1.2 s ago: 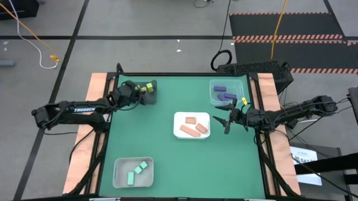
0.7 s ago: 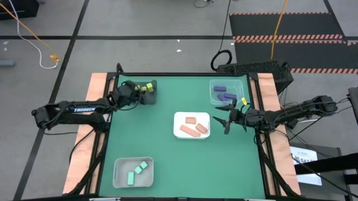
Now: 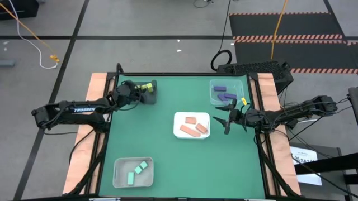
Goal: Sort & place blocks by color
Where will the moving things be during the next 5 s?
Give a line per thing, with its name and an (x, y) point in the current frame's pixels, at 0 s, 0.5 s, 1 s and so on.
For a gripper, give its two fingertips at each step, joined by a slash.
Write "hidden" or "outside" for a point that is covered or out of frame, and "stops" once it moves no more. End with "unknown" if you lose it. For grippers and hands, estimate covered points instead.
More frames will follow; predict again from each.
small lime green block: (144, 87) (153, 93) stops
robot's left gripper: (145, 88)/(146, 89) (142, 86)/(150, 91) (146, 85)/(152, 95) (144, 86)/(151, 96) (146, 92)/(151, 103) (146, 92)/(151, 103) (146, 92)/(151, 103) (140, 86)/(146, 98) (130, 83)/(135, 94) (128, 85)/(133, 94) (132, 90)/(138, 100)
robot's right gripper: (213, 116)/(215, 108) (213, 116)/(215, 108) (213, 116)/(215, 108) (217, 116)/(220, 108) (222, 111)/(225, 103) (227, 101)/(231, 94) stops

